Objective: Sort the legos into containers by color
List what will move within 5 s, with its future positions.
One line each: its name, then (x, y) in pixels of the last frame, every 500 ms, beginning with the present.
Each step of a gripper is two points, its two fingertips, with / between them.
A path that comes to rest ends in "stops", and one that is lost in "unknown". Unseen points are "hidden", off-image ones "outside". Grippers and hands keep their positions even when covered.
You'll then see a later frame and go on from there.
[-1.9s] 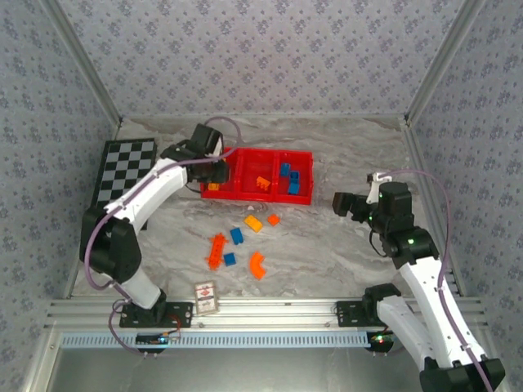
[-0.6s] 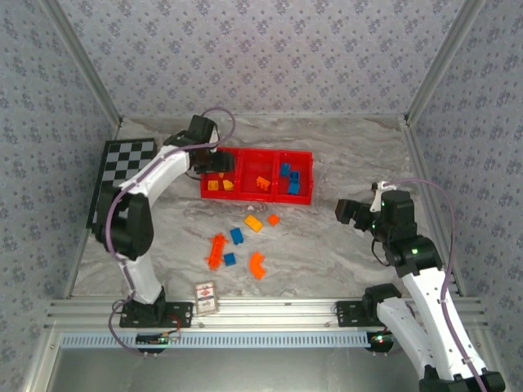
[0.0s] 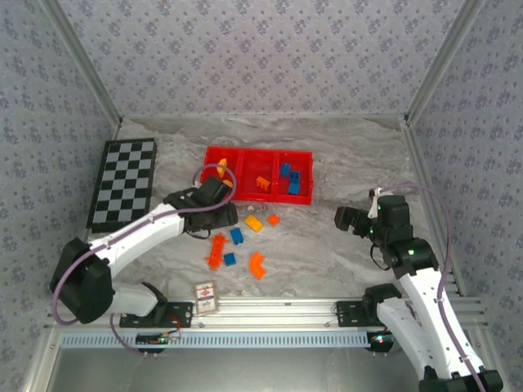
blue oblong lego: (237, 236) (237, 236) (238, 237) (238, 237) (248, 218) (258, 200) (269, 183) (284, 171) (292, 168) (297, 167) (299, 167)
robot's left gripper: (205, 221)/(229, 216) (214, 232)/(235, 225) (228, 228)/(245, 223) (230, 230)/(246, 226) (232, 233)/(245, 230) (238, 223)/(247, 222) (263, 170)/(272, 170) (283, 157)/(291, 157) (293, 154)/(301, 154) (294, 153)/(309, 153) (293, 150)/(309, 151)

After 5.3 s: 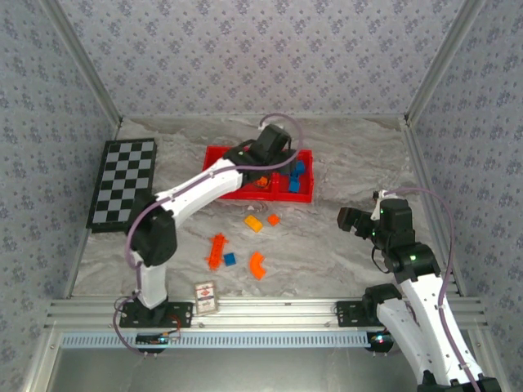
yellow rectangular lego: (253, 223) (253, 223) (253, 223) (253, 223) (253, 223) hidden hidden (215, 176) (220, 175) (226, 175) (230, 175)
robot's left gripper: (270, 157)/(289, 158) (235, 202)/(258, 195) (228, 215)/(253, 201) (243, 219)/(260, 209) (245, 225)/(260, 214) (248, 224)/(254, 220) (231, 212)/(238, 208) (201, 174)/(209, 172) (216, 169)/(224, 167) (216, 166)/(232, 162) (209, 165)/(230, 160)

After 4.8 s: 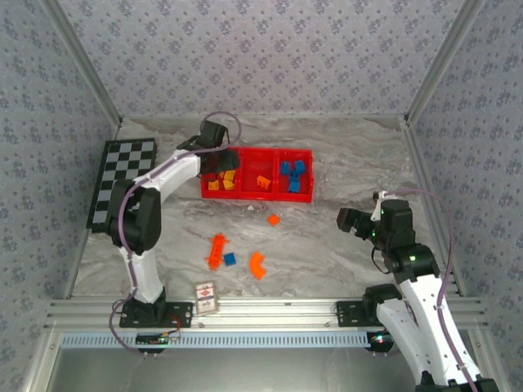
long orange lego chassis: (217, 252) (217, 252) (217, 252) (217, 252) (215, 251) (213, 249) (222, 231) (238, 202) (254, 172) stops
robot's left gripper: (213, 167)/(232, 162) (212, 184)/(237, 181) (209, 219)/(238, 220) (199, 242)/(224, 242) (203, 249)/(221, 249) (210, 249)/(218, 249) (219, 200)/(228, 199) (247, 151)/(255, 152) (252, 163)/(261, 164) (251, 165)/(262, 166) (242, 164)/(262, 167)

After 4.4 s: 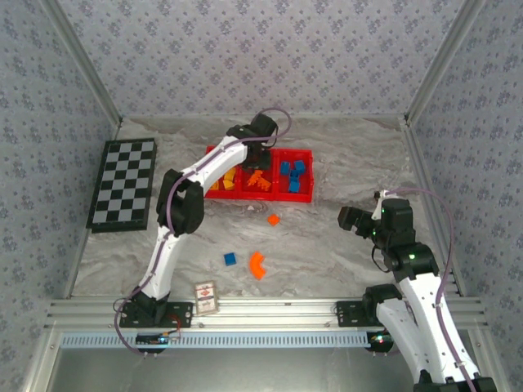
curved orange lego: (257, 265) (257, 265) (257, 265) (257, 265) (257, 265) (257, 265) (257, 265) (254, 244) (238, 205) (216, 164) (226, 163)
robot's left gripper: (251, 165)/(262, 166) (244, 165)/(262, 167) (230, 199)/(258, 203) (247, 236)/(270, 239) (247, 248)/(269, 252) (245, 257)/(263, 262) (250, 260)/(260, 263) (246, 251)/(255, 254) (236, 179)/(245, 179) (205, 161)/(214, 161) (210, 158)/(219, 158)

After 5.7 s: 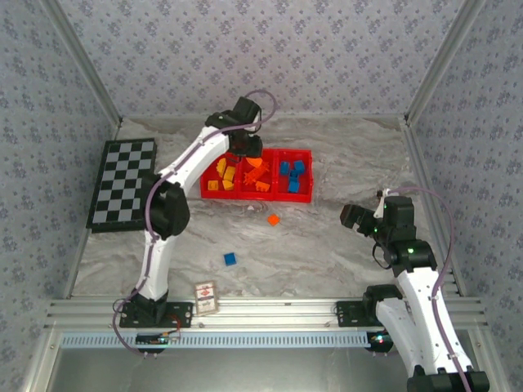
curved orange lego: (252, 156) (252, 171) (251, 171) (251, 171) (251, 171) (251, 171) (251, 171) (251, 171) hidden hidden hidden
blue square lego: (230, 259) (230, 259) (230, 259) (230, 259) (230, 259) (230, 259) hidden hidden hidden hidden (284, 162)
robot's left gripper: (246, 152)/(254, 153) (245, 160)/(260, 161) (239, 161)/(259, 164) (215, 223)/(244, 225) (213, 253)/(236, 248) (220, 257)/(237, 252) (225, 259)/(233, 257) (249, 202)/(258, 201) (286, 157)/(294, 157) (286, 154)/(297, 154) (288, 154)/(305, 157)

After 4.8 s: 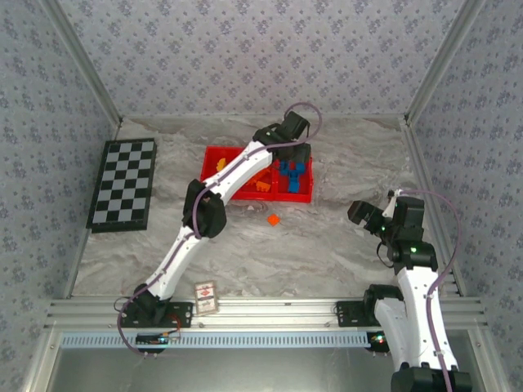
orange square lego: (273, 220) (273, 220) hidden hidden hidden hidden hidden (256, 163) stops
robot's left gripper: (286, 153)/(303, 155) (274, 167)/(299, 179) (255, 208)/(275, 225) (262, 215)/(277, 229) (267, 216)/(274, 223) (266, 208)/(271, 213) (250, 156)/(256, 158) (255, 155)/(262, 156) (249, 155)/(264, 157) (236, 137)/(263, 142) (186, 164)/(217, 170)
robot's right gripper: (355, 207)/(380, 220) (354, 209)/(379, 222) (354, 210)/(379, 224) (355, 205)/(380, 219) (356, 203)/(381, 217) (356, 202)/(381, 216) (356, 201)/(380, 215) (356, 201)/(381, 216) (356, 201)/(381, 215) (352, 196)/(375, 212) (315, 178)/(342, 179)

